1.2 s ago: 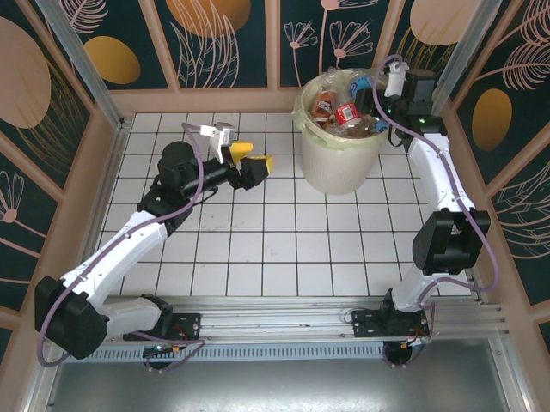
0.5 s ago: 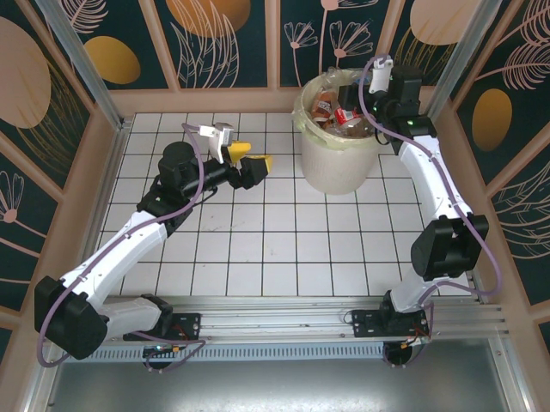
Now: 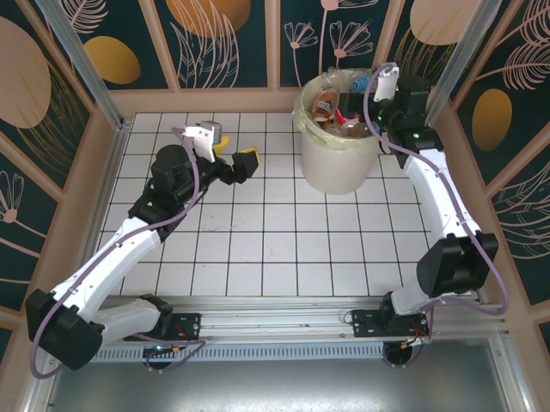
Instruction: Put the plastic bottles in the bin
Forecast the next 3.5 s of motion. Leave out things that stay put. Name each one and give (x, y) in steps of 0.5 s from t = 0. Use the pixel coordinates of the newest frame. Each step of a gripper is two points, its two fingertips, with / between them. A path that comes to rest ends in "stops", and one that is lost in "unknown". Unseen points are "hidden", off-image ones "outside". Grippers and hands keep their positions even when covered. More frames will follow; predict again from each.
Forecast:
robot's left gripper: (229, 138)/(256, 149) (199, 144)/(233, 151) (169, 165)/(203, 164) (156, 180)/(190, 174) (155, 185)/(187, 179) (143, 195)/(175, 187) (143, 192)/(174, 186) (144, 190)/(175, 184)
robot's right gripper: (344, 95)/(373, 92) (358, 120)/(392, 117) (370, 156)/(403, 158) (381, 176)/(411, 185) (399, 181)/(427, 196) (395, 187)/(423, 200) (379, 183)/(408, 192) (375, 183)/(404, 189)

